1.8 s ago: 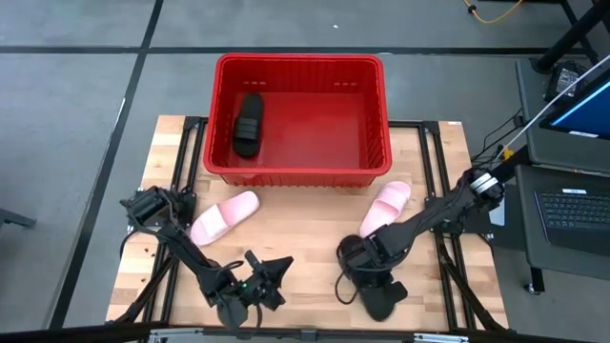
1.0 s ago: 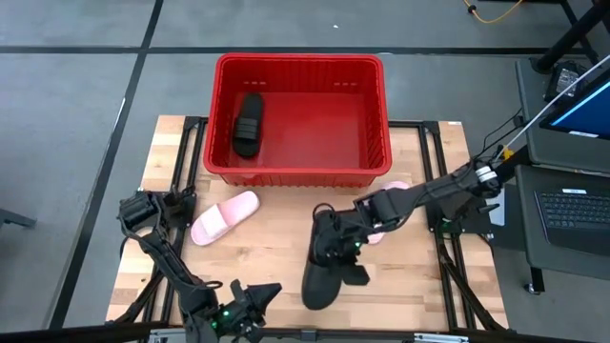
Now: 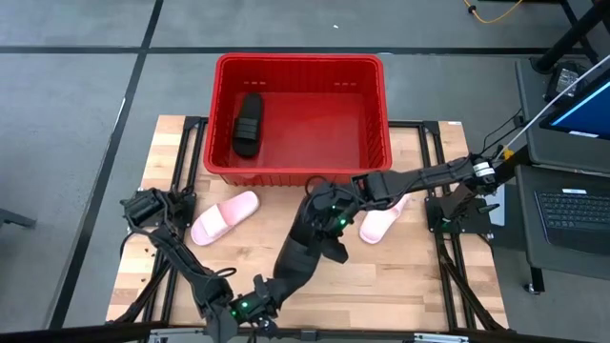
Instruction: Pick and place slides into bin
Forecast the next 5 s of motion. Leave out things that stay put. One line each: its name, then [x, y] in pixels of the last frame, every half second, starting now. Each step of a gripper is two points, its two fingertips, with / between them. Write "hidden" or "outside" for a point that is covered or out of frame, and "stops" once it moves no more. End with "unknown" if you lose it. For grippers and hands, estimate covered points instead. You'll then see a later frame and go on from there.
robot's left gripper: [299, 281]/[299, 284] [301, 268]/[301, 270] [301, 266]/[300, 267] [304, 257]/[303, 259] [306, 252]/[305, 253] [306, 252]/[305, 253] [305, 251]/[305, 252] [304, 249]/[303, 250] [303, 249]/[303, 249] [303, 251]/[303, 251] [299, 254]/[299, 254]

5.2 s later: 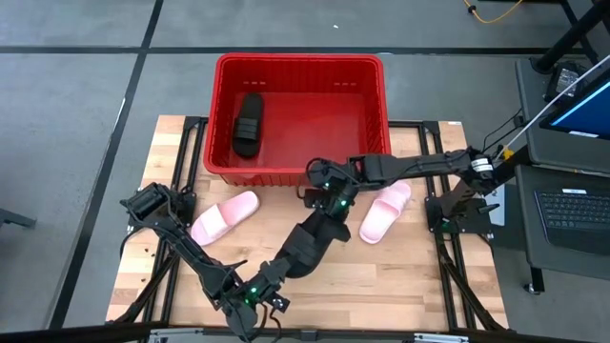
black slide sandal: [308, 241] [311, 229] [314, 217] [314, 176] [305, 133] [300, 101] [293, 83] [287, 86] [285, 99] [286, 106] [286, 107]
robot's left gripper: [299, 255]/[299, 255] [300, 253]/[300, 253] [305, 234]/[305, 234] [308, 190]/[308, 191] [302, 143]/[302, 143] [298, 113]/[298, 113] [284, 85]/[284, 85] [287, 91]/[287, 91] [280, 106]/[280, 106] [283, 107]/[283, 107] [285, 113]/[285, 113]
robot's right gripper: [316, 244]/[315, 236] [320, 211]/[318, 204] [323, 187]/[323, 181] [342, 171]/[342, 170] [347, 147]/[347, 146] [332, 126]/[332, 126] [333, 115]/[333, 115] [329, 120]/[329, 120] [333, 112]/[333, 111] [333, 112]/[333, 111] [329, 119]/[329, 119]

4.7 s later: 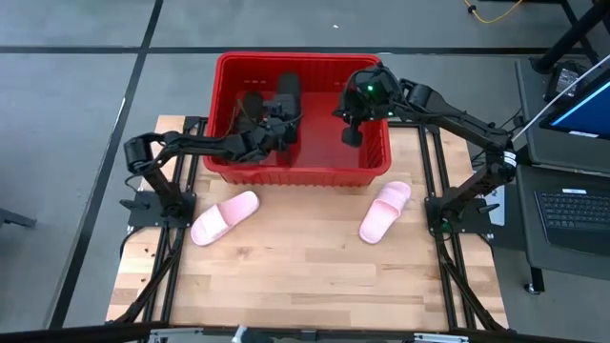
black slide sandal: [287, 107] [286, 107] [284, 111] [281, 121] [281, 127] [278, 131] [277, 134] stops
robot's left gripper: [285, 112]/[285, 112] [286, 113]/[286, 113] [285, 119]/[285, 119] [283, 119]/[283, 119] [281, 125]/[281, 125] [278, 127]/[278, 127] [277, 128]/[277, 128] [276, 132]/[276, 132] stops

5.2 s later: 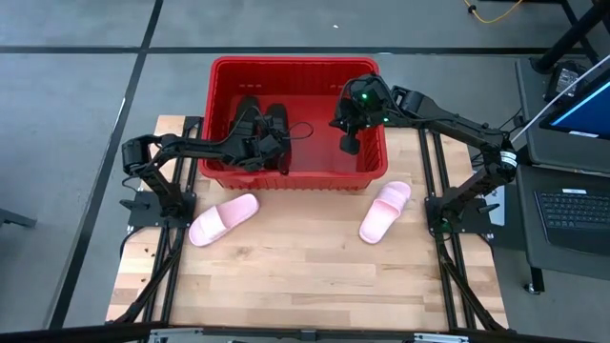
robot's left gripper: [276, 130]/[277, 135] [272, 128]/[273, 133] [272, 122]/[273, 126] [267, 108]/[269, 113] [264, 121]/[266, 126] [264, 144]/[264, 144] [258, 159]/[258, 159] [257, 178]/[257, 178] [245, 207]/[245, 207] [229, 235]/[229, 235] [225, 248]/[225, 248]
robot's right gripper: [330, 126]/[330, 125] [330, 126]/[330, 126] [330, 127]/[330, 127] [332, 124]/[332, 124] [340, 132]/[340, 132] [334, 155]/[334, 154] [329, 159]/[329, 159] [330, 169]/[330, 169] [330, 171]/[330, 171] [330, 171]/[330, 171] [327, 177]/[327, 177]

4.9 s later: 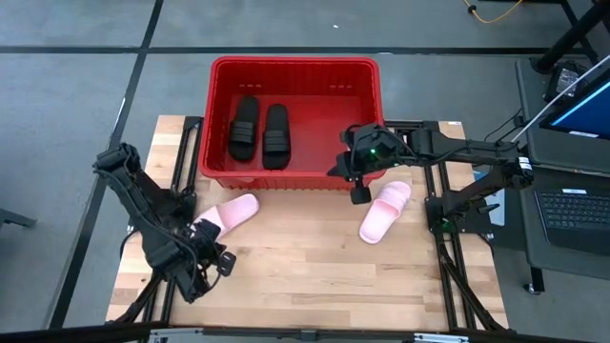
robot's left gripper: [226, 247]/[226, 247] [221, 237]/[221, 237] [233, 227]/[233, 228] [243, 228]/[243, 232] [232, 220]/[229, 230] [226, 219]/[223, 229] [225, 219]/[221, 228] [230, 220]/[225, 228] [227, 219]/[222, 227] [225, 227]/[220, 234] [219, 226]/[214, 233]

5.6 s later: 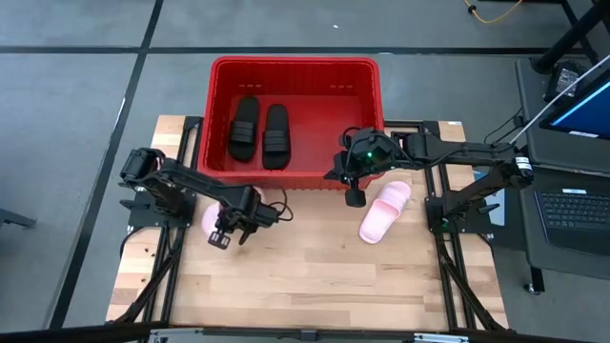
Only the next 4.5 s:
pink slide sandal: [233, 212] [250, 209] [267, 207] [287, 170] [295, 147] [297, 132] [296, 129] [297, 127] [307, 125] [313, 113]
robot's left gripper: [224, 226]/[223, 227] [251, 234]/[251, 234] [270, 226]/[270, 227] [290, 187]/[290, 187] [307, 143]/[307, 143] [305, 138]/[305, 138] [304, 139]/[304, 139] [303, 135]/[303, 135] [299, 116]/[301, 121] [292, 99]/[294, 106]
robot's right gripper: [325, 180]/[325, 179] [325, 181]/[325, 181] [329, 181]/[329, 181] [331, 180]/[331, 180] [326, 175]/[325, 171] [314, 158]/[312, 148] [313, 145]/[312, 136] [312, 142]/[312, 141] [319, 130]/[320, 130] [331, 119]/[331, 118]

